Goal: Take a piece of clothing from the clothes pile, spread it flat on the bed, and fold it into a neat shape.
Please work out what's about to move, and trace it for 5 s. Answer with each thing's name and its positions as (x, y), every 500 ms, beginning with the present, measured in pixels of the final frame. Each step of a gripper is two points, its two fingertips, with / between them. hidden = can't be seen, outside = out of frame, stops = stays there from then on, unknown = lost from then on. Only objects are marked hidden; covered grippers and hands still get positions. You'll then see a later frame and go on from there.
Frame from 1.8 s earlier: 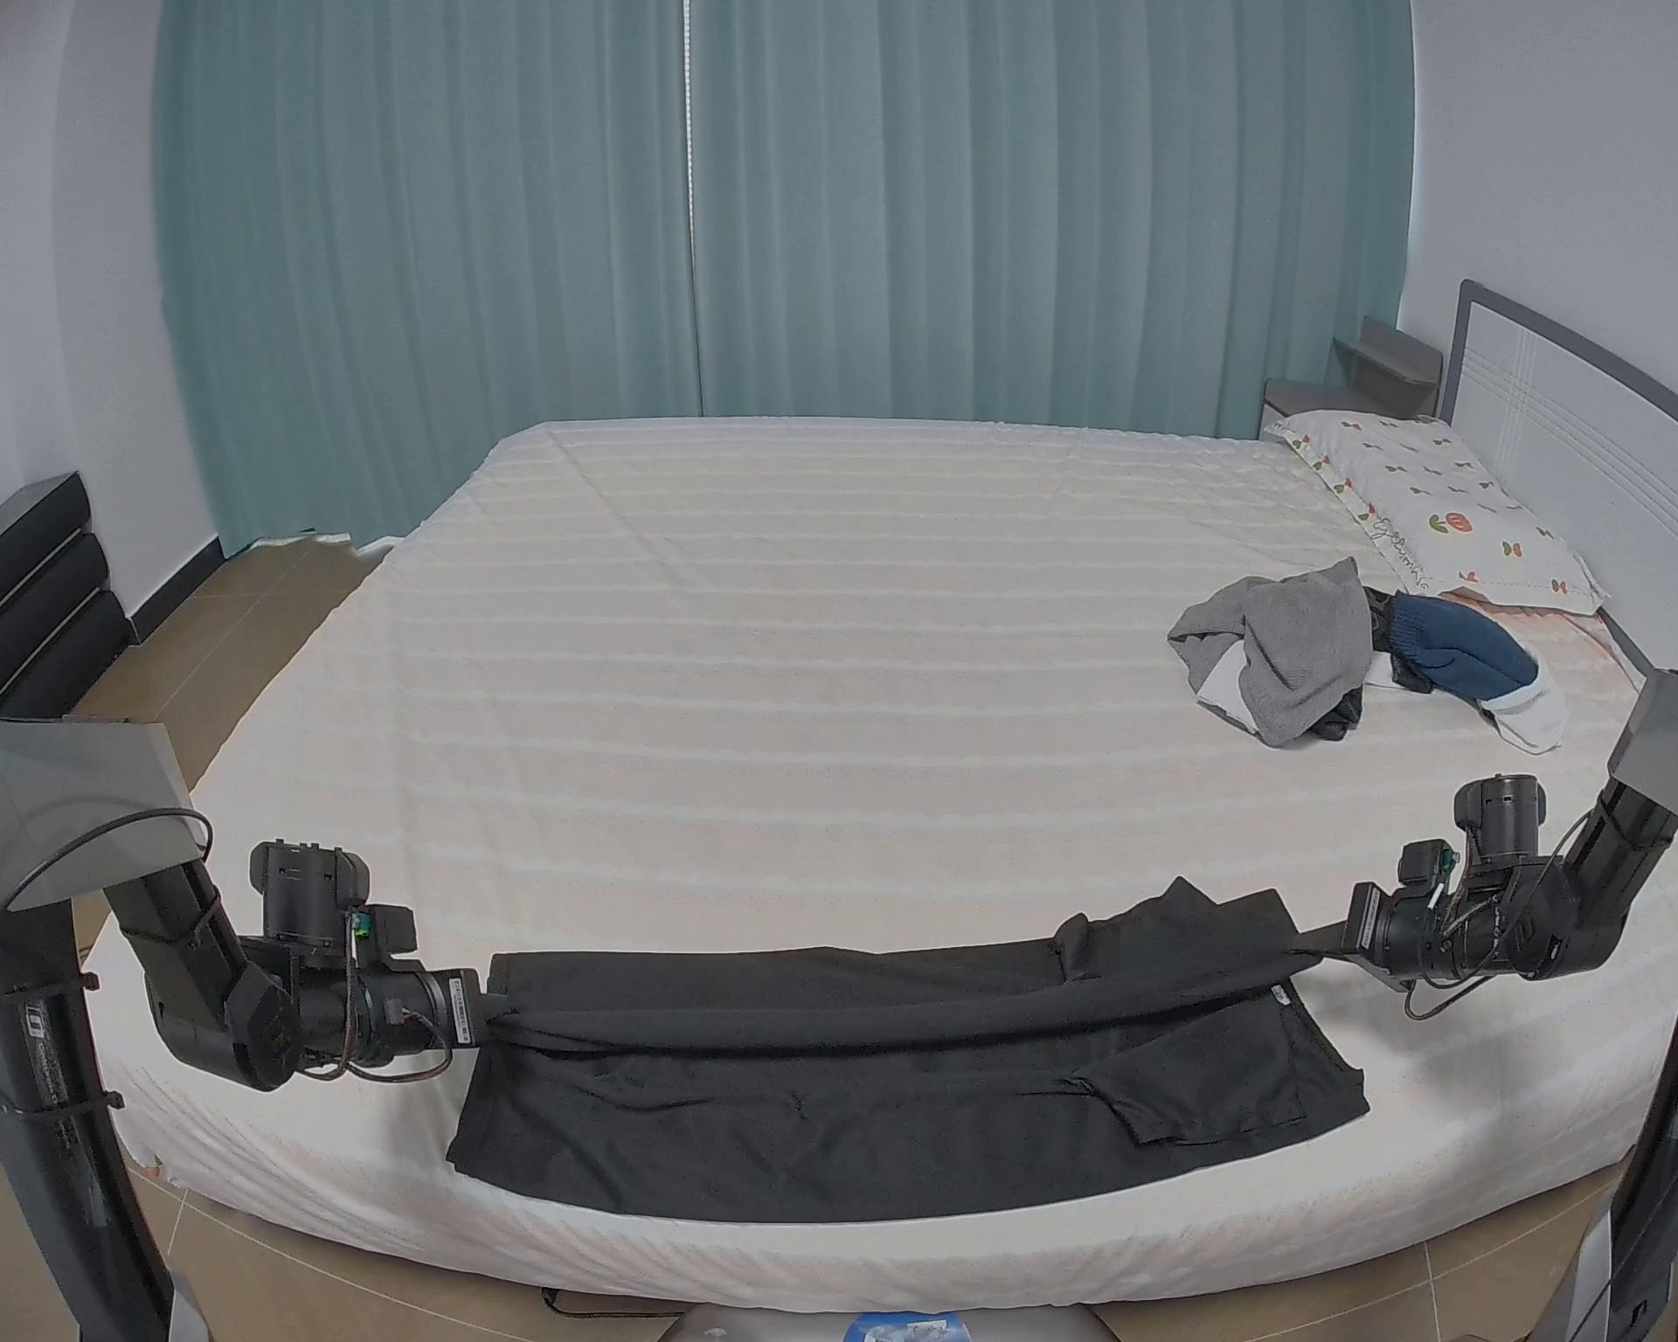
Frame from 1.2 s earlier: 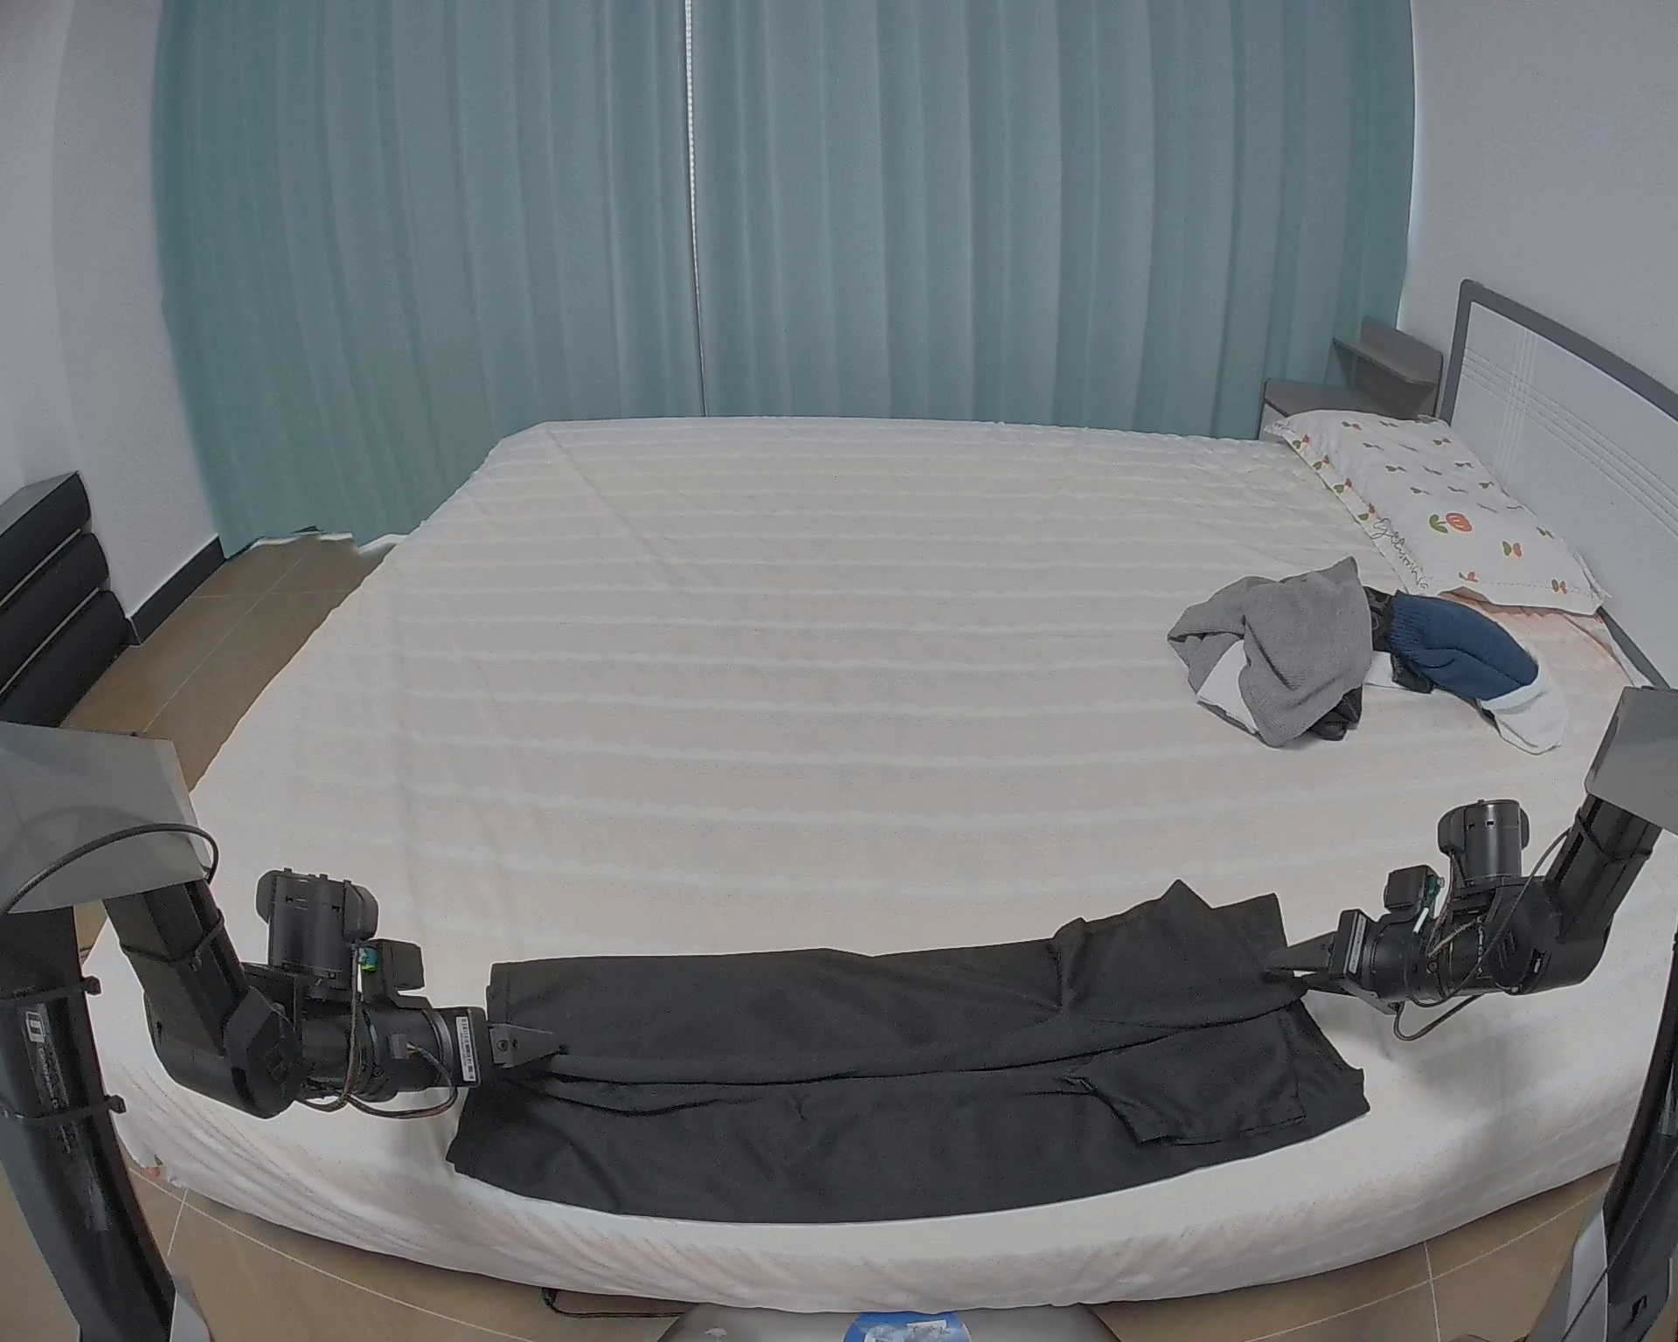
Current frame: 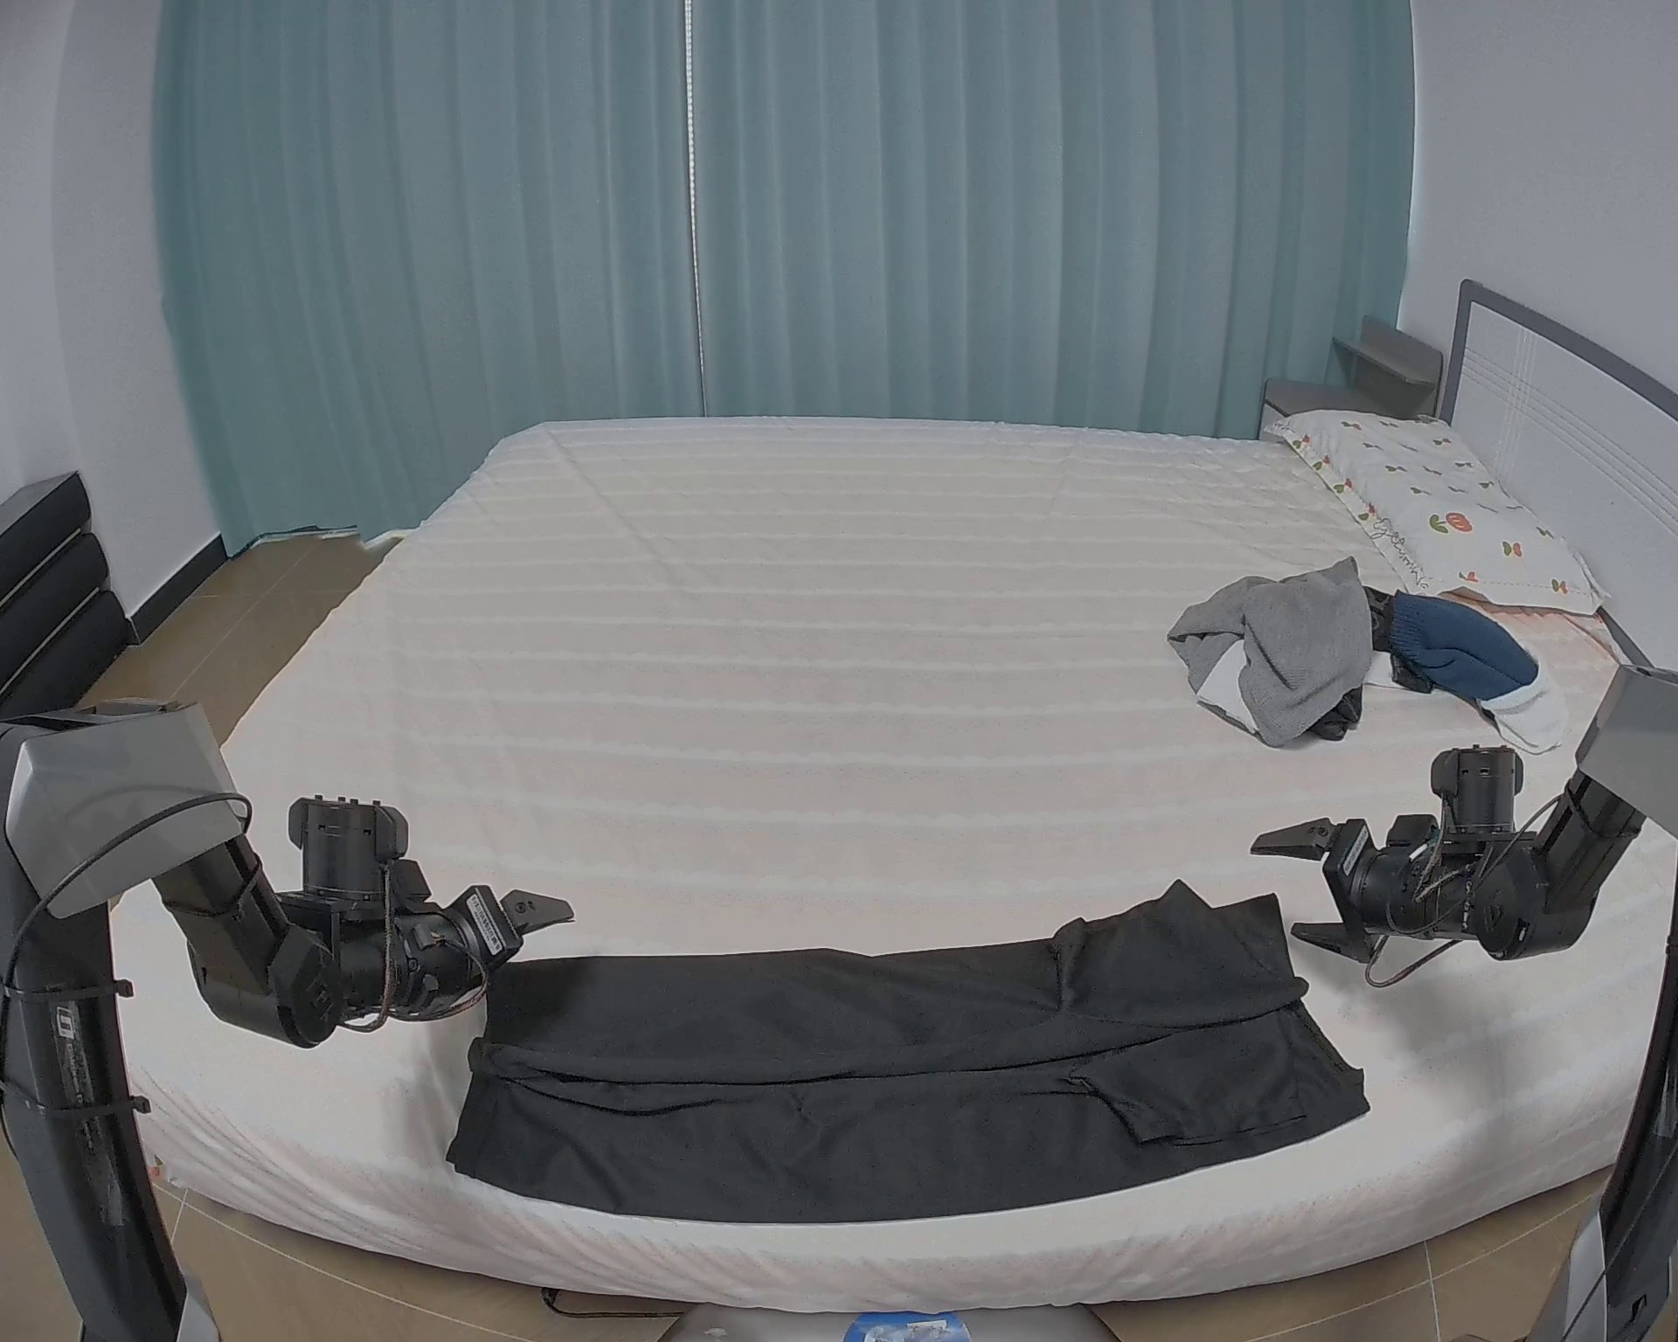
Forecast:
black T-shirt: (918, 1062) (918, 1062) (914, 1060) (912, 1059) (912, 1059) (912, 1059) (915, 1059) (915, 1056) (915, 1046) (915, 1004) (915, 1004)
robot's left gripper: (487, 971)/(561, 914) (519, 955)/(523, 951) (501, 925)/(505, 921) (492, 921)/(496, 917) (494, 931)/(498, 928) (494, 935)/(498, 931) (494, 939)/(498, 935) (458, 968)/(525, 900) (429, 990)/(494, 913) (454, 1071)/(525, 1002) (462, 1098)/(541, 1039)
robot's right gripper: (1261, 838)/(1299, 918) (1261, 846)/(1299, 926) (1264, 844)/(1302, 924) (1256, 839)/(1299, 916) (1238, 834)/(1281, 909) (1256, 875)/(1259, 879) (1268, 862)/(1270, 866) (1261, 812)/(1296, 894) (1282, 812)/(1312, 898) stops

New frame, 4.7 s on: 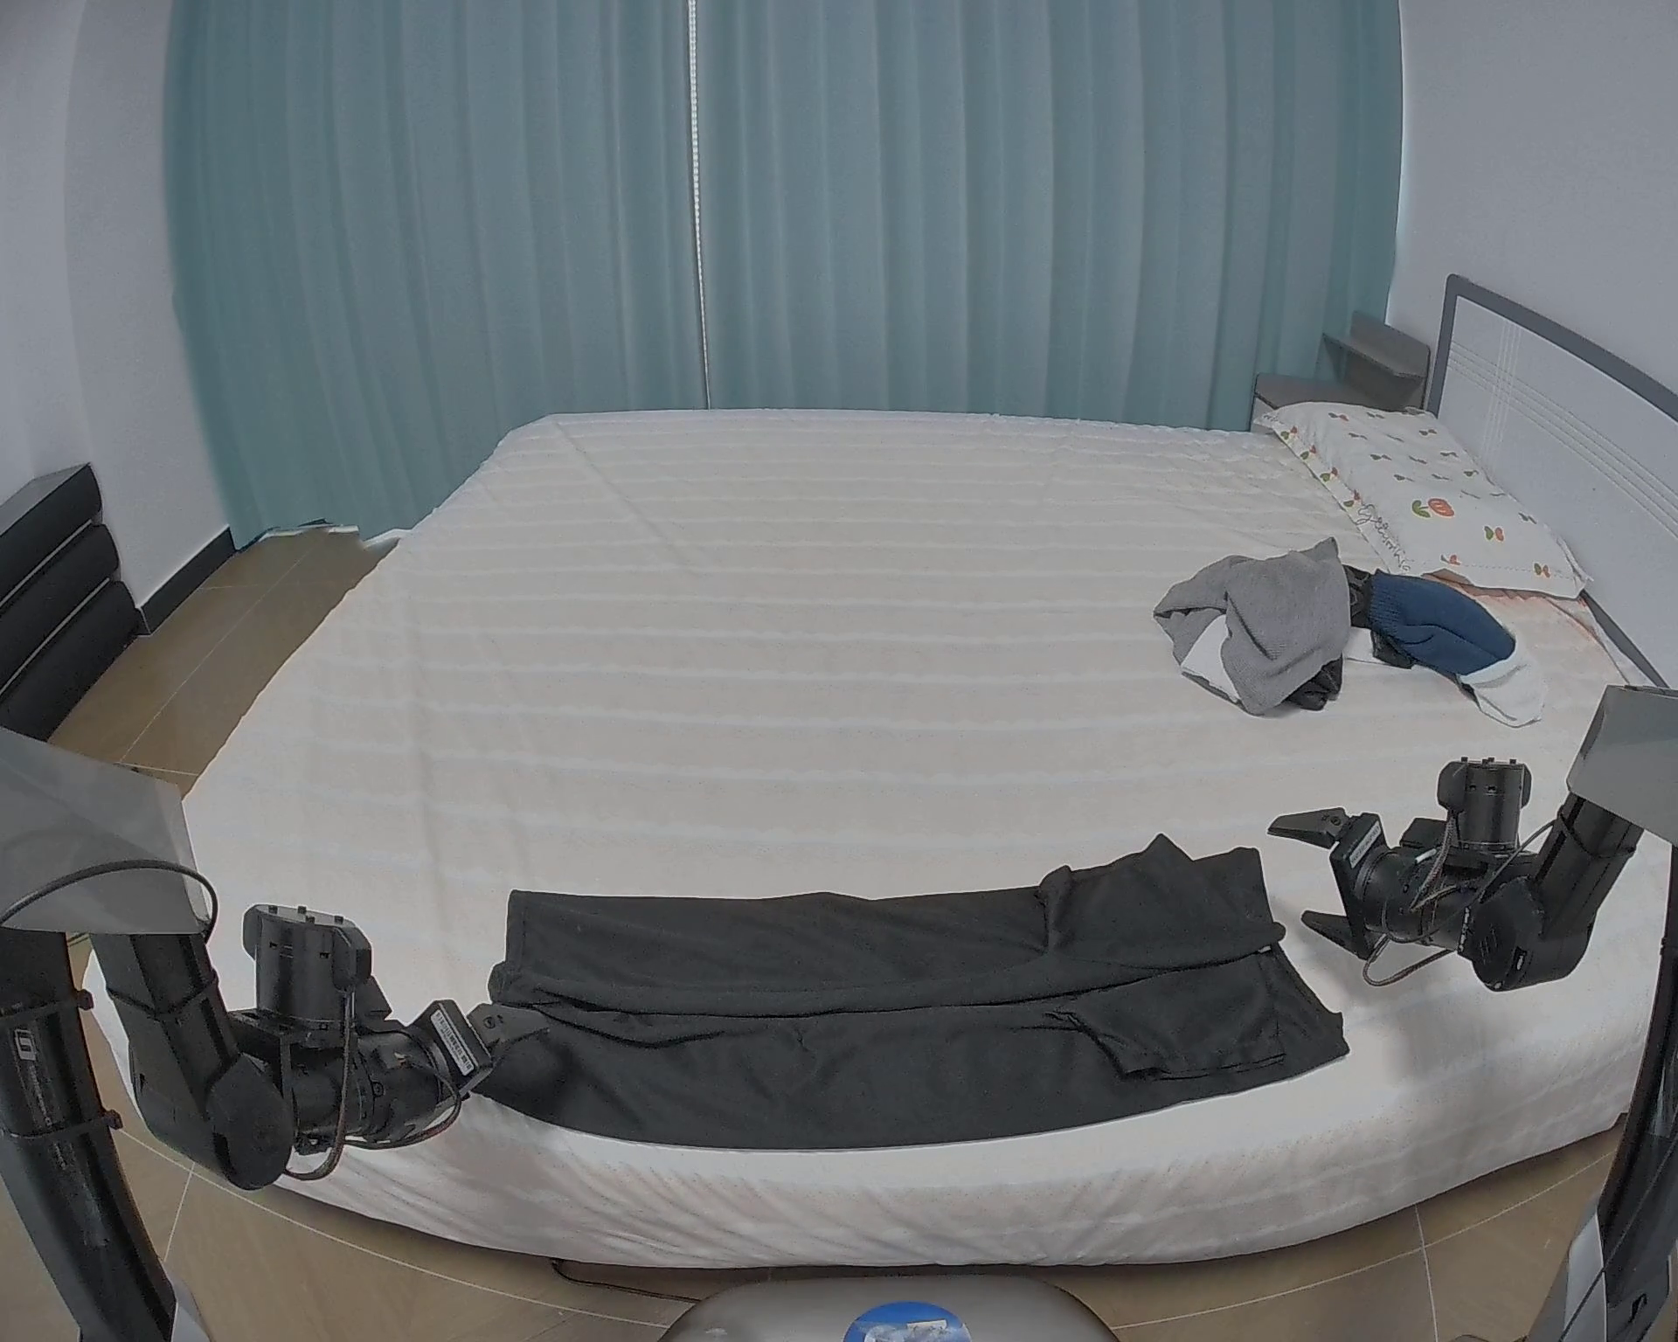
robot's left gripper: (463, 1092)/(540, 1028) (473, 1099)/(513, 1073) (462, 1134)/(467, 1133) (453, 1124)/(526, 1075) (494, 1081)/(531, 1052) (477, 1112)/(482, 1109) (459, 1125)/(478, 1116) (391, 1066)/(468, 1001) (468, 1036)/(535, 955) (474, 1038)/(543, 960) (483, 971)/(487, 966)
robot's right gripper: (1279, 818)/(1310, 904) (1279, 818)/(1309, 905) (1279, 820)/(1308, 907) (1277, 822)/(1307, 908) (1275, 822)/(1305, 908) (1275, 830)/(1305, 916) (1276, 832)/(1307, 918) (1254, 824)/(1288, 913) (1210, 827)/(1251, 920) (1195, 824)/(1238, 919) (1148, 854)/(1201, 949)

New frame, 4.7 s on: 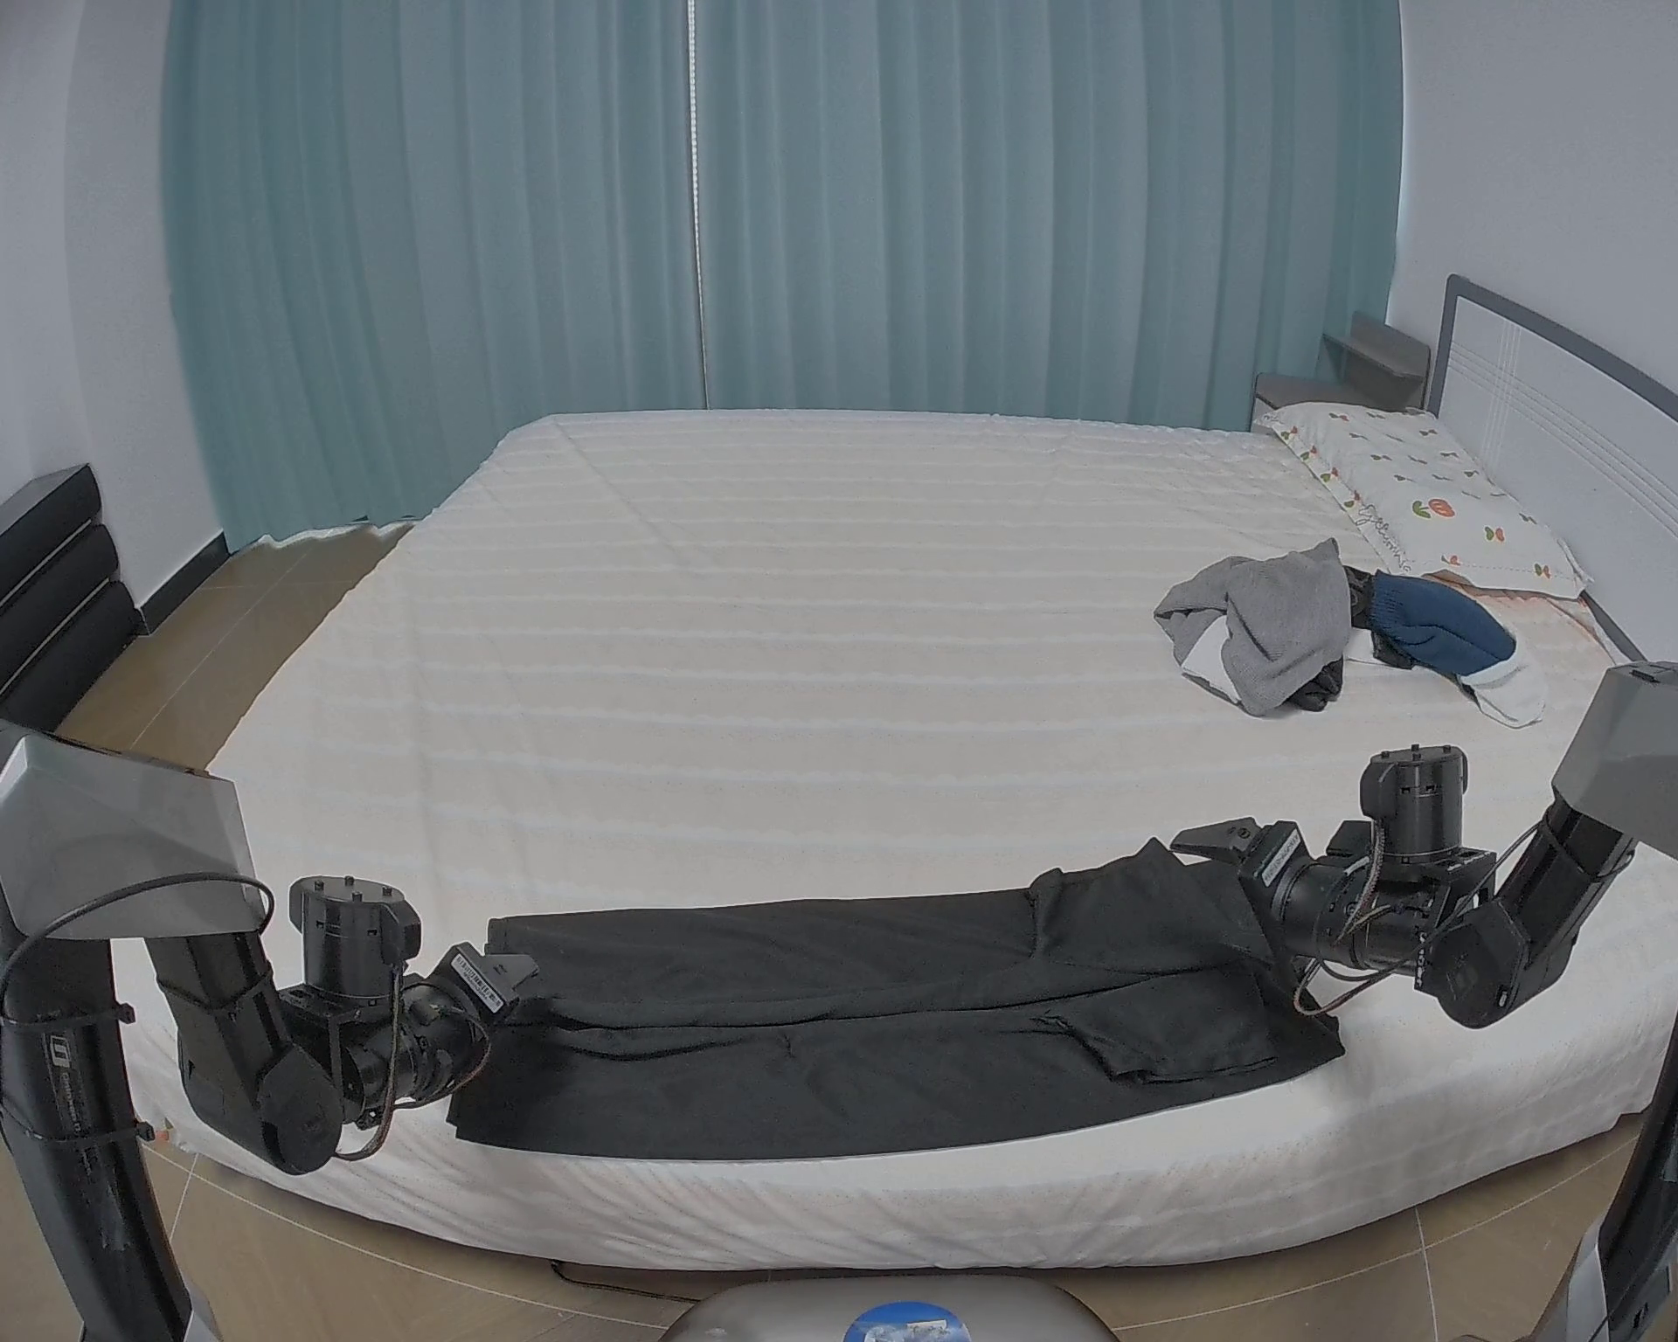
black T-shirt: (902, 1012) (902, 1010) (902, 1009) (902, 1009) (900, 1002) (888, 969) (882, 956) (884, 972) (899, 1006) stops
robot's left gripper: (488, 1013)/(522, 974) (478, 943)/(482, 938) (478, 931)/(481, 926) (477, 930)/(480, 925) (479, 910)/(482, 906) (477, 798)/(480, 793) (467, 783)/(470, 778) (461, 830)/(464, 825) (455, 969)/(460, 967) (441, 1028)/(494, 1005) (434, 966)/(514, 900)
robot's right gripper: (1174, 836)/(1223, 929) (1142, 868)/(1197, 963) (1140, 877)/(1194, 971) (1157, 873)/(1193, 939) (1172, 880)/(1175, 886) (1177, 744)/(1180, 749) (1172, 715)/(1175, 720) (1186, 789)/(1190, 793) (1201, 905)/(1205, 908) (1169, 899)/(1230, 942) (1188, 798)/(1255, 873)

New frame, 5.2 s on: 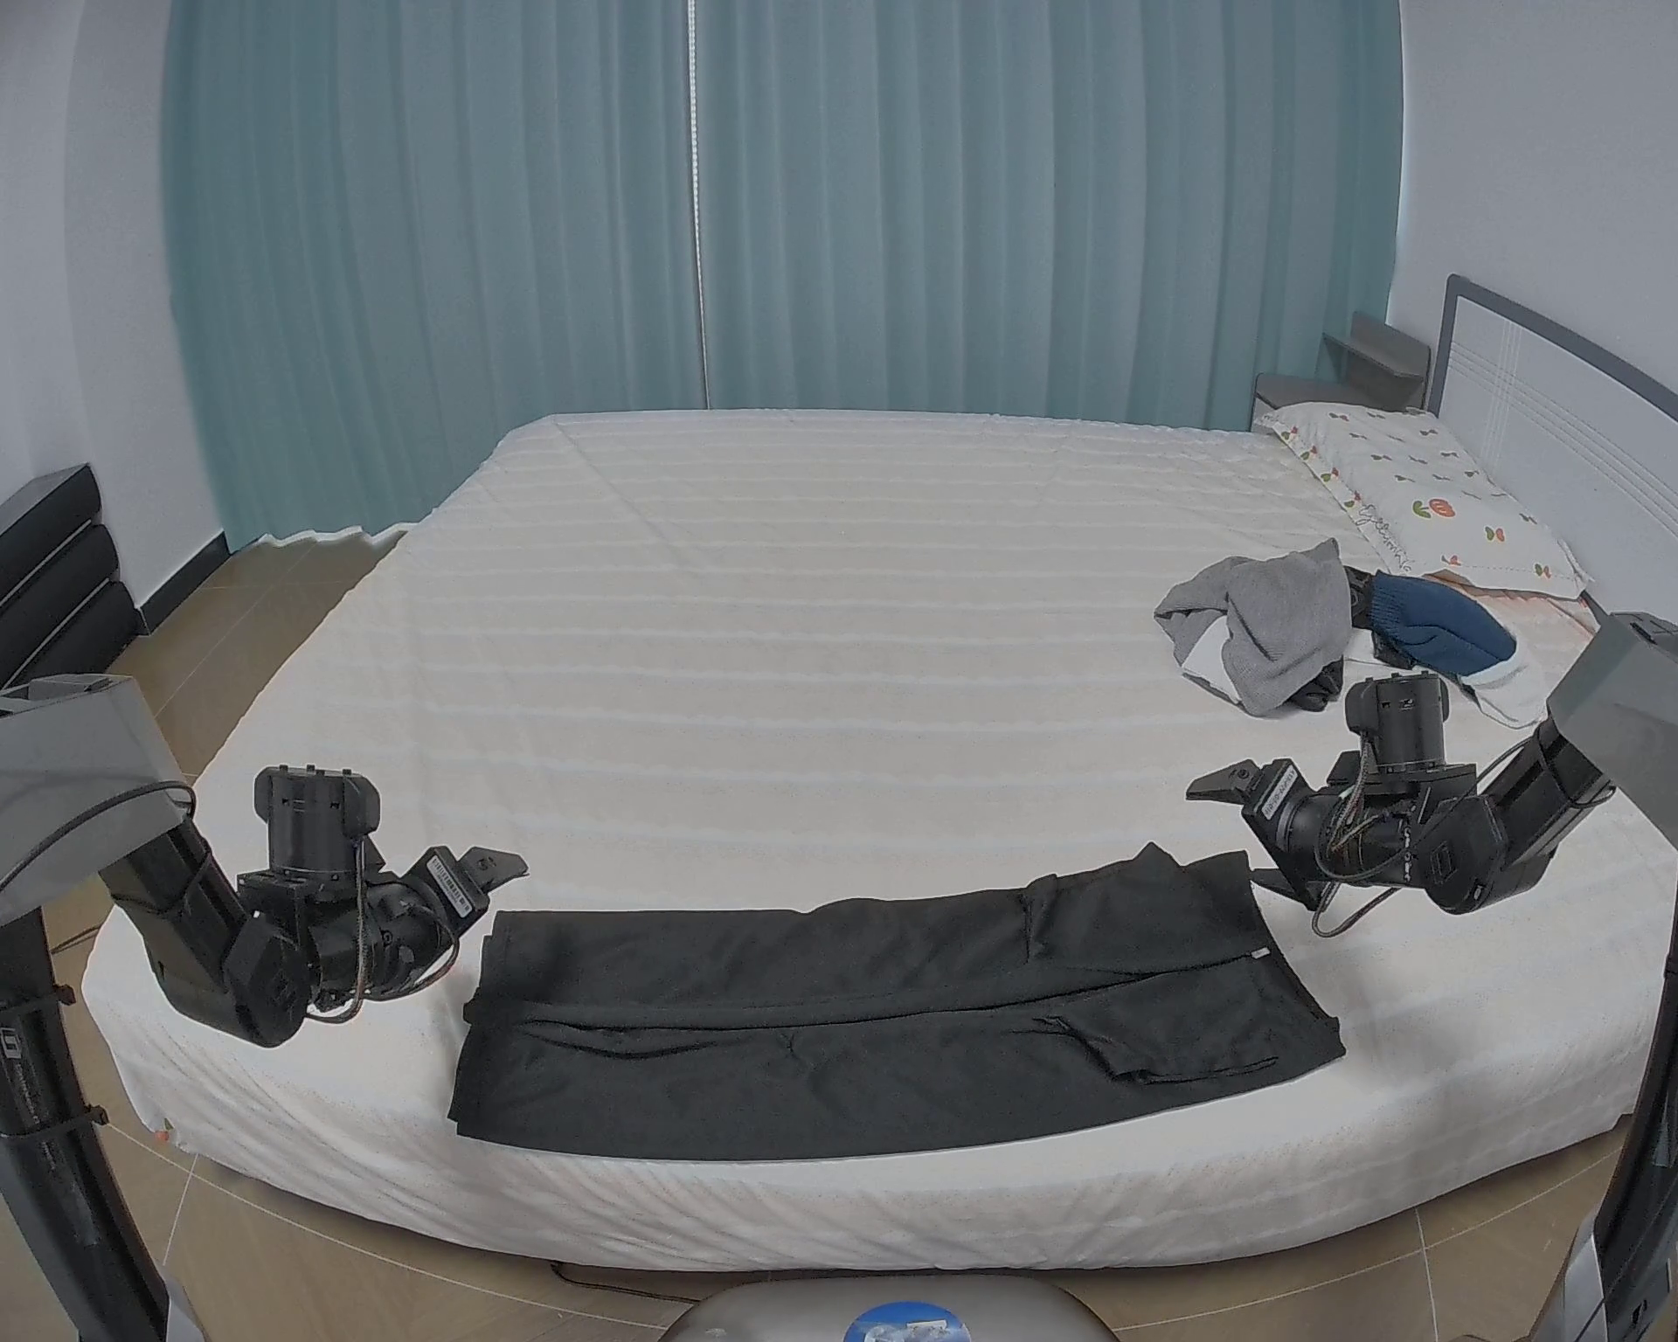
black T-shirt: (902, 1012) (902, 1012) (902, 1012) (902, 1012) (902, 1012) (902, 1012) (902, 1006) (902, 981) stops
robot's left gripper: (449, 939)/(523, 865) (488, 940)/(547, 882) (509, 930)/(513, 926) (501, 936)/(505, 932) (500, 935)/(503, 931) (479, 952)/(516, 909) (449, 980)/(510, 900) (443, 1015)/(517, 961) (455, 1047)/(536, 1012) (492, 1060)/(498, 1058) (465, 1061)/(512, 1043)
robot's right gripper: (1199, 778)/(1257, 861) (1209, 796)/(1259, 880) (1217, 799)/(1266, 880) (1214, 804)/(1257, 877) (1238, 838)/(1241, 842) (1223, 811)/(1256, 870) (1252, 786)/(1280, 878) stops

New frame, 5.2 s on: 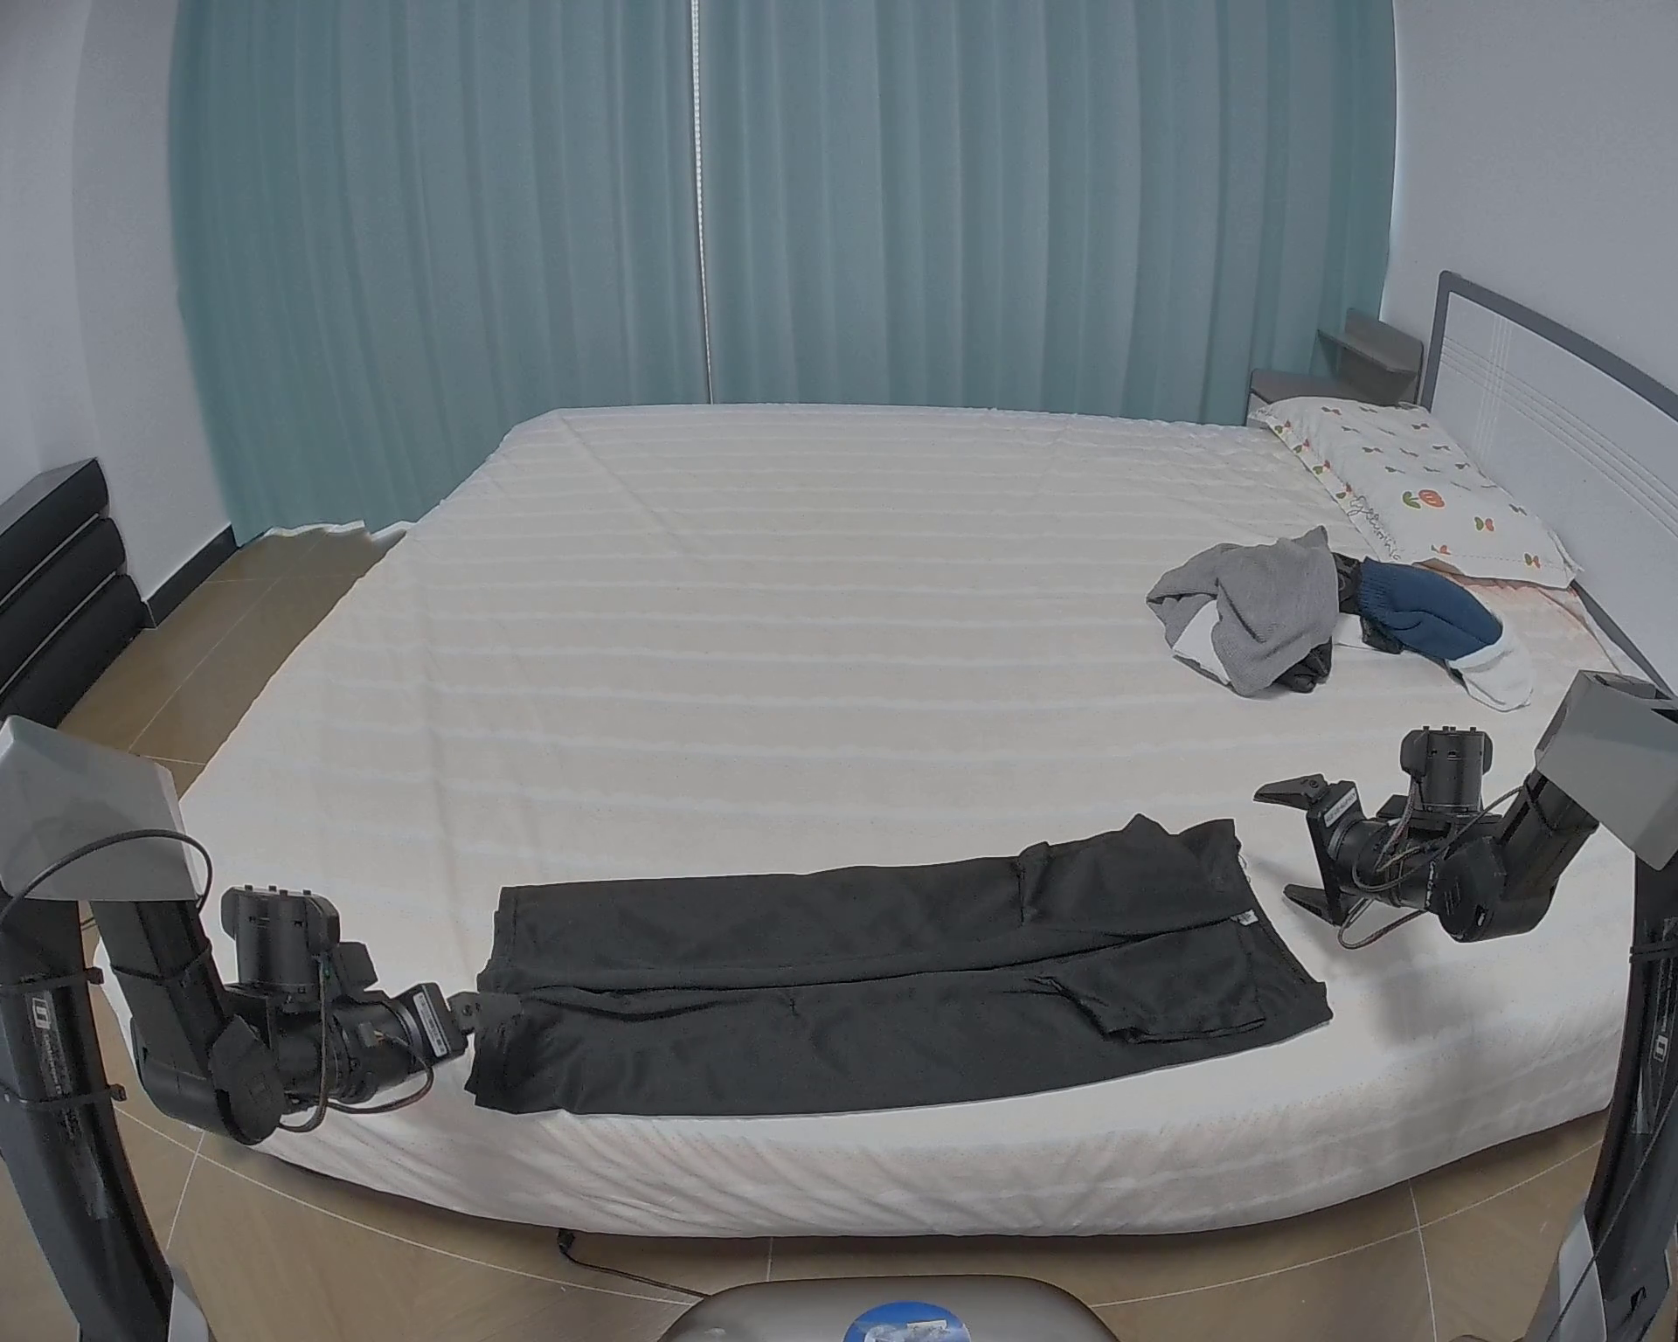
black T-shirt: (902, 978) (902, 978) (902, 978) (902, 978) (902, 977) (902, 976) (901, 975) (894, 972) (839, 970) (780, 967) (721, 965)
robot's left gripper: (435, 1036)/(514, 992) (461, 950)/(536, 889) (483, 978)/(567, 936) (499, 984)/(587, 948) (540, 969)/(547, 967) (537, 954)/(544, 951) (538, 942)/(545, 939) (544, 921)/(551, 917) (555, 899)/(563, 894) (632, 865)/(640, 859) (726, 842)/(735, 835)

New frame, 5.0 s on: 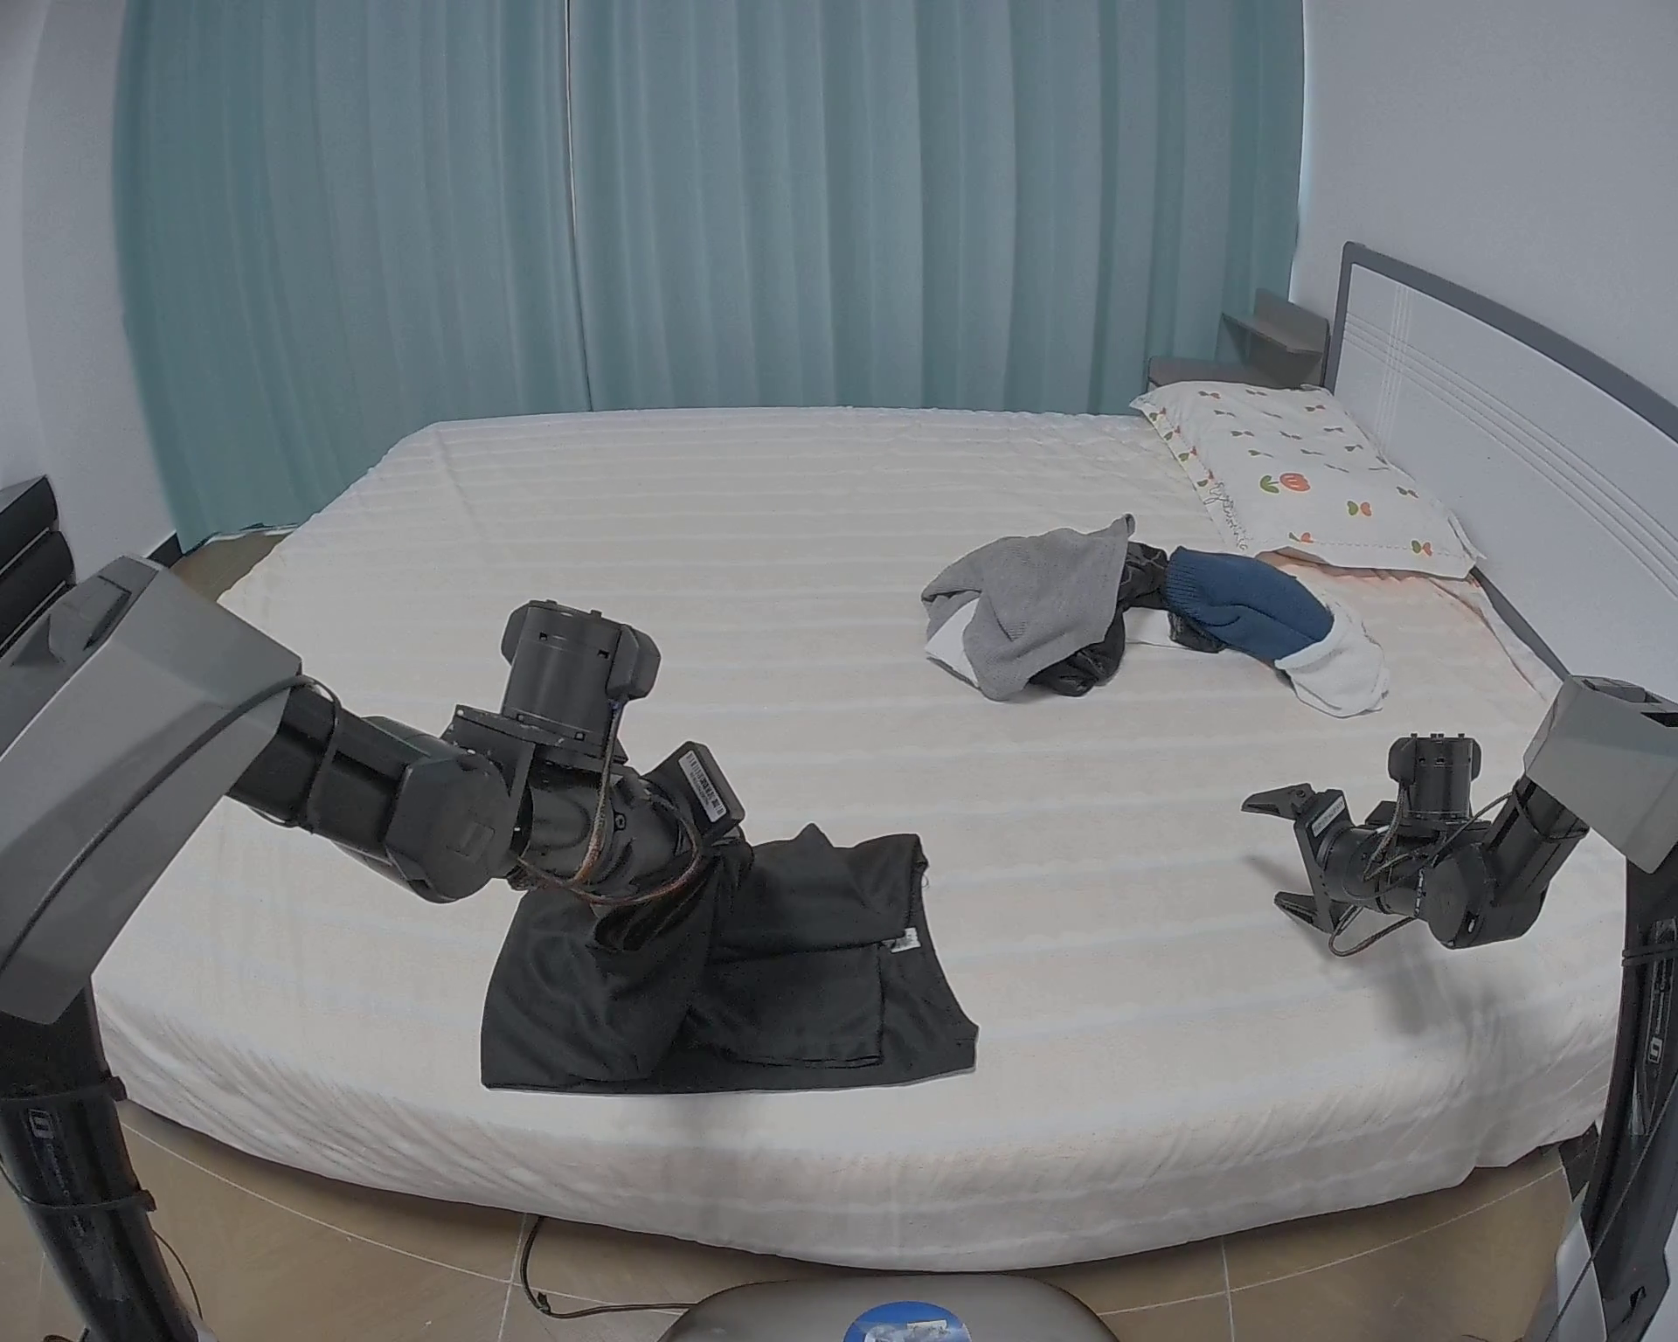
black T-shirt: (721, 965) (669, 983) (671, 983) (675, 983) (735, 986) (858, 991) (957, 994) (970, 999) (983, 1004) stops
robot's left gripper: (726, 842)/(735, 835) (773, 861)/(781, 854) (733, 879)/(829, 788) (663, 878)/(747, 776) (580, 900)/(635, 793) (561, 936)/(612, 832) stops
robot's right gripper: (1253, 797)/(1283, 886) (1252, 797)/(1282, 886) (1252, 798)/(1282, 887) (1248, 800)/(1280, 888) (1143, 821)/(1192, 907) (1071, 898)/(1139, 963) (1068, 977)/(1146, 1015) (1106, 985)/(1183, 1016) (1156, 1027)/(1162, 1028) (1211, 1043)/(1215, 1043) (1180, 1025)/(1255, 1030)

